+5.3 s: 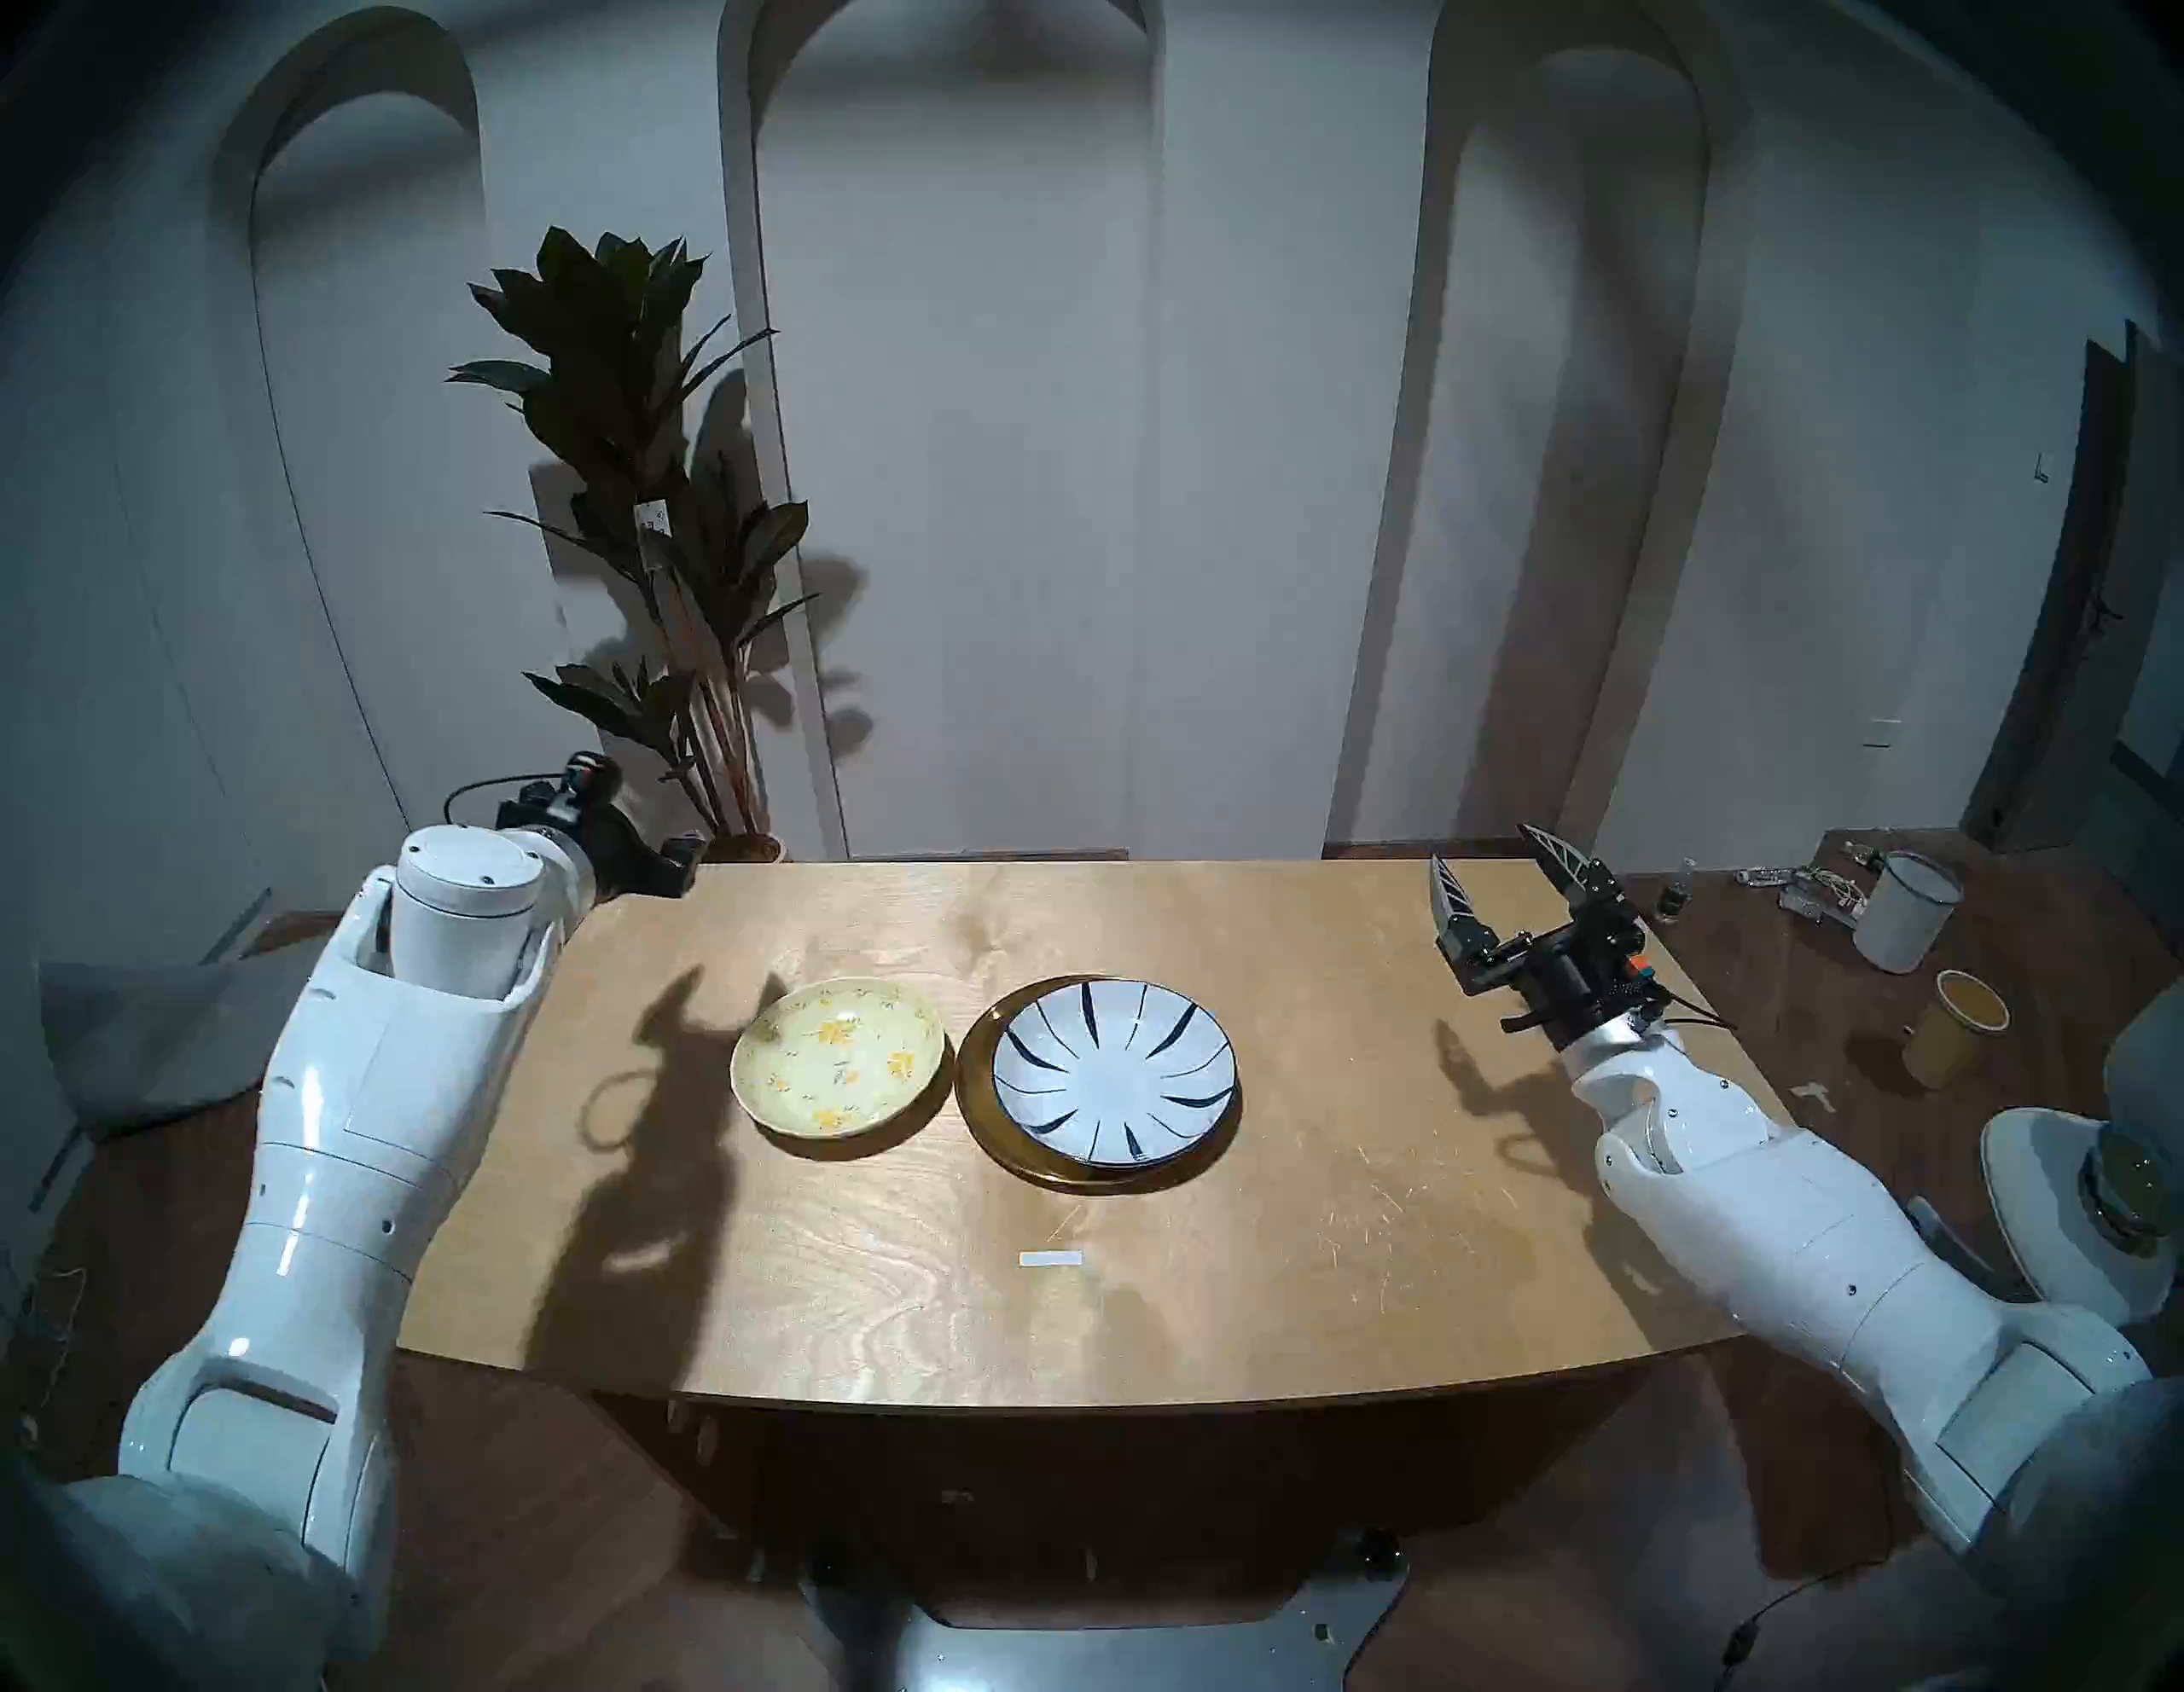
robot's left gripper: (593, 802)/(680, 835) (550, 760)/(640, 805) (583, 751)/(661, 818) (503, 706)/(590, 765) (519, 699)/(610, 739) (548, 730)/(635, 751) (552, 789)/(634, 797) (591, 835)/(664, 836) (622, 864)/(691, 867) (602, 929)/(673, 936) (617, 992)/(686, 1001)
robot's right gripper: (1499, 824)/(1420, 855) (1511, 812)/(1422, 841) (1514, 848)/(1424, 878) (1534, 1000)/(1447, 1036) (1585, 941)/(1491, 973) (1660, 875)/(1561, 888) (1762, 852)/(1668, 830) (1784, 873)/(1695, 839) (1798, 880)/(1709, 842) (1807, 888)/(1716, 849) (1826, 902)/(1733, 860)

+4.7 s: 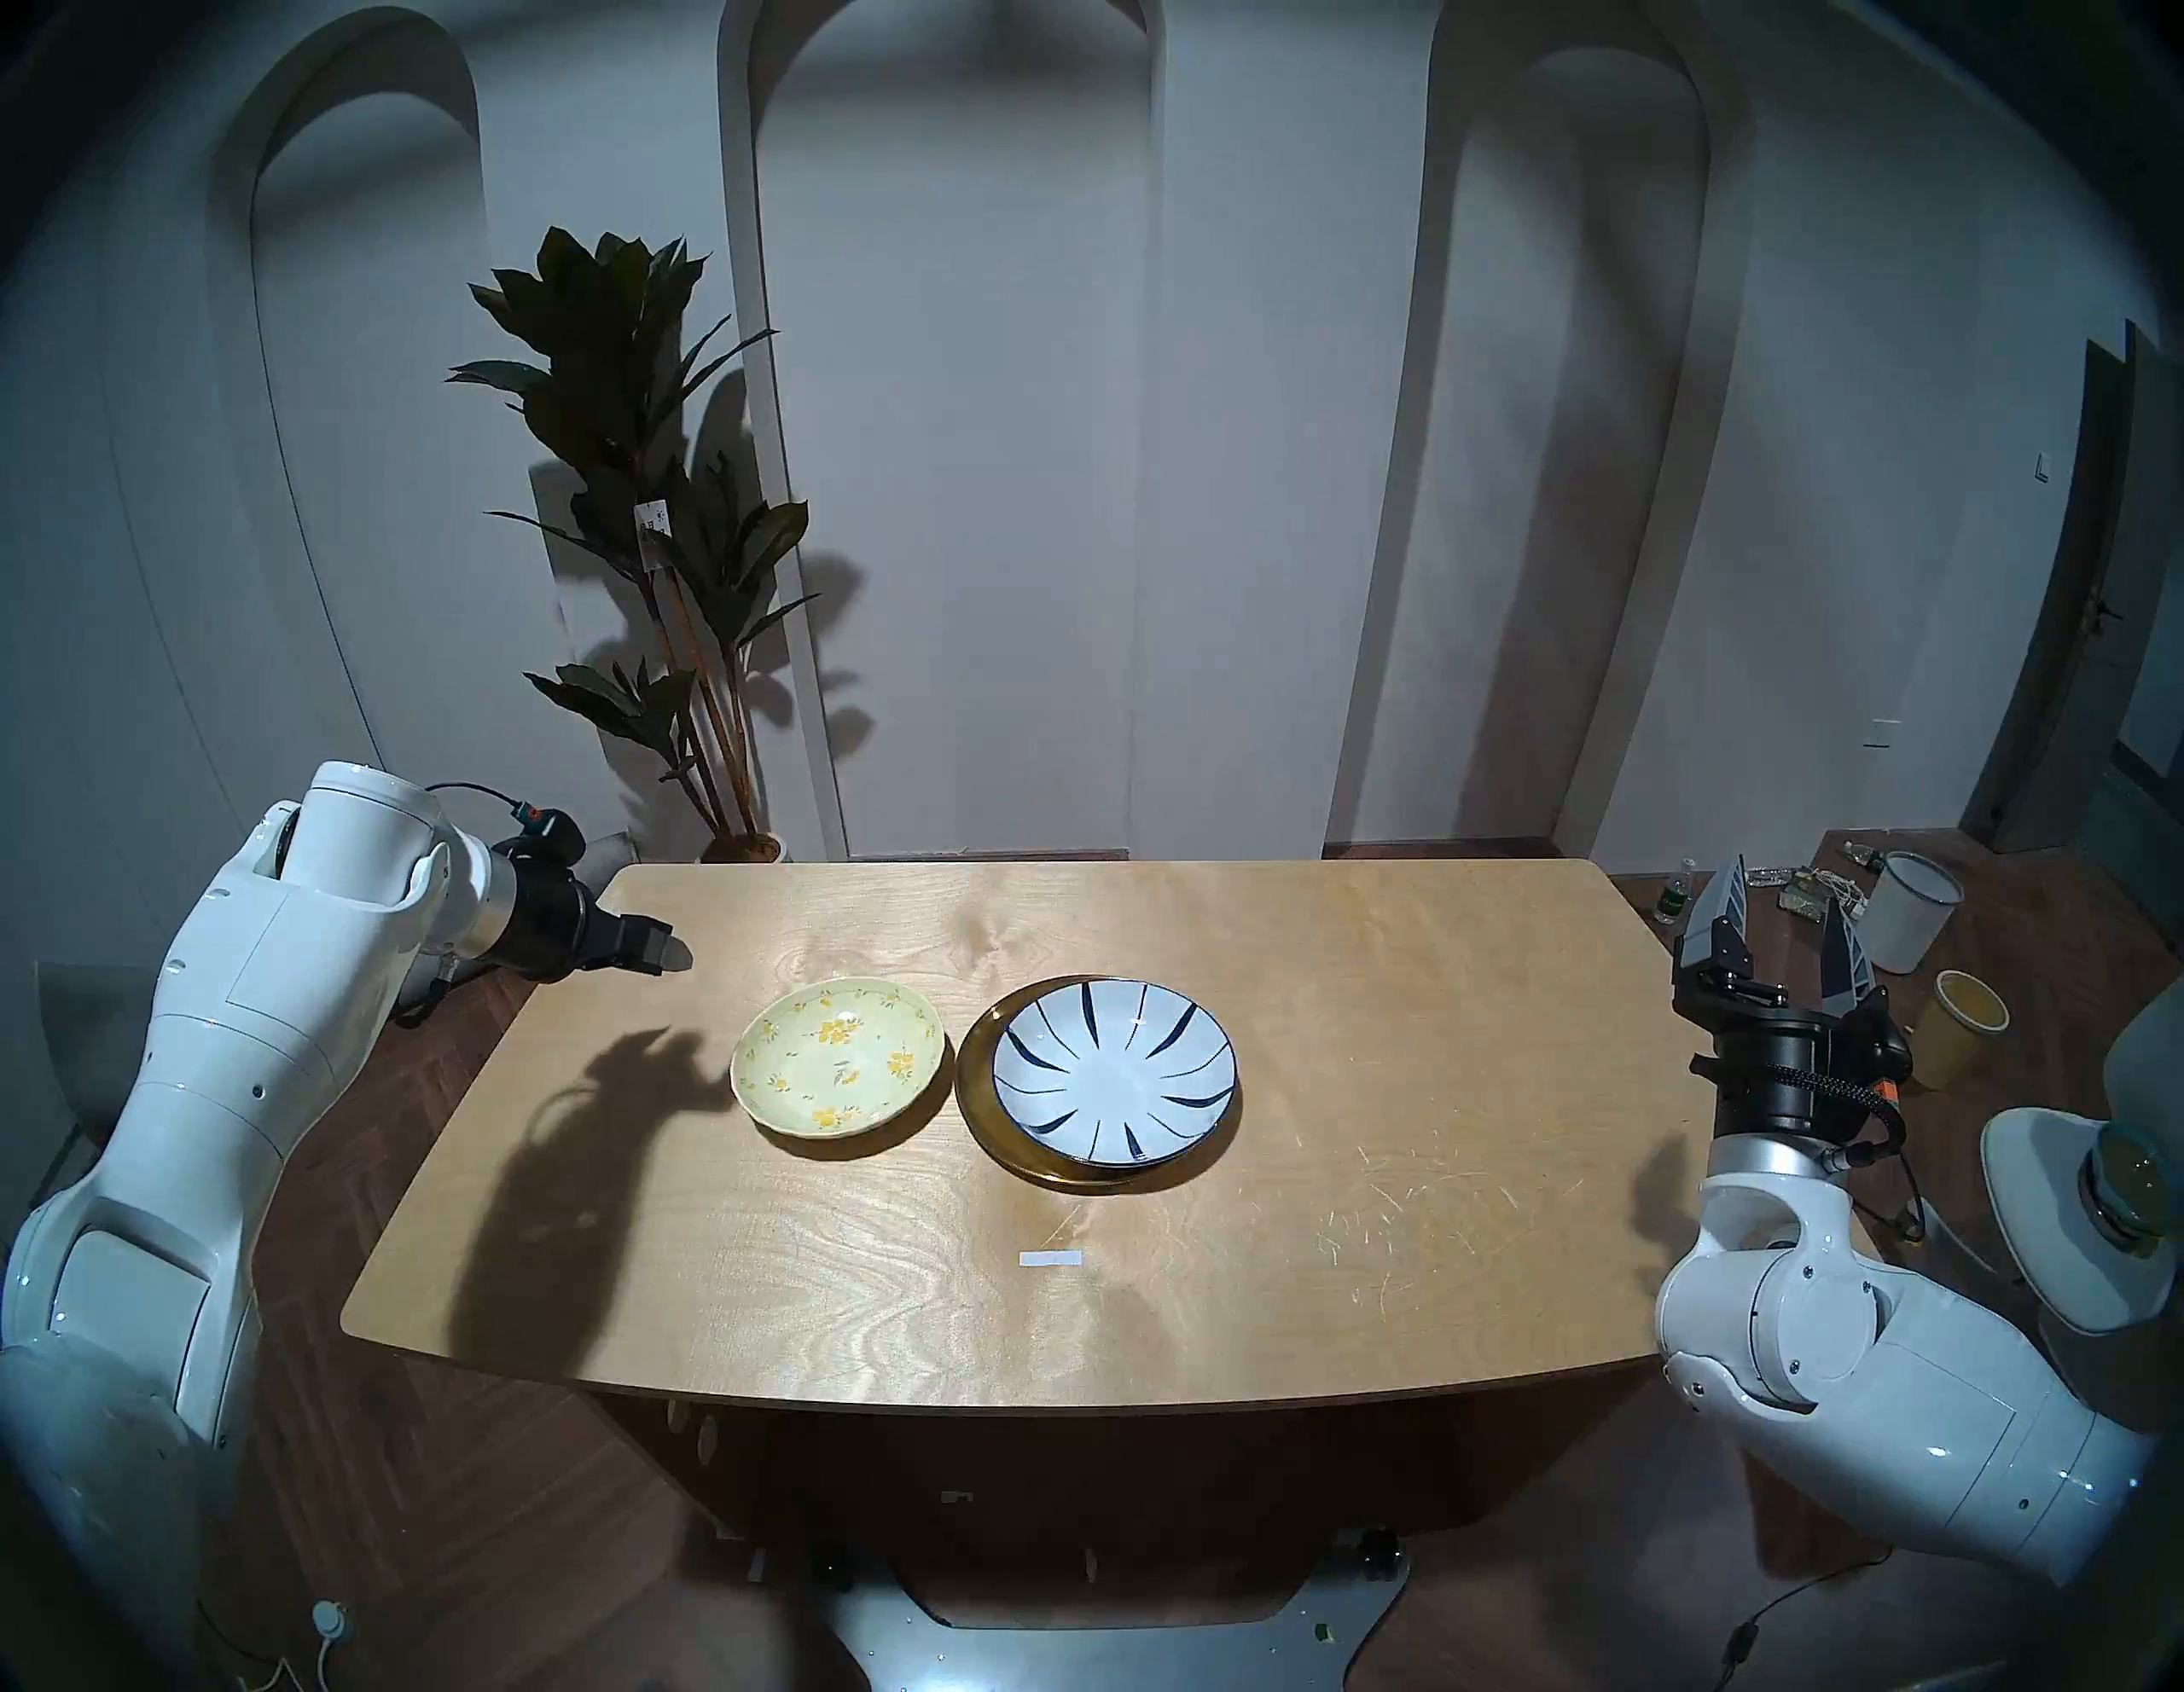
robot's left gripper: (606, 960)/(676, 968) (625, 1004)/(693, 1013) (663, 1038)/(727, 1049) (700, 1064)/(763, 1070) (713, 1082)/(776, 1084) (719, 1085)/(781, 1083) (729, 1083)/(792, 1080) (762, 1092)/(782, 1091) (774, 1090)/(778, 1089) (774, 1087)/(777, 1086) (751, 1046)/(753, 1046)
robot's right gripper: (1811, 891)/(1719, 852) (1835, 902)/(1743, 858) (1841, 892)/(1749, 846) (1845, 880)/(1752, 833) (1849, 861)/(1754, 817) (1848, 860)/(1750, 819) (1850, 861)/(1750, 823) (1858, 864)/(1758, 827) (1862, 880)/(1762, 841) stops

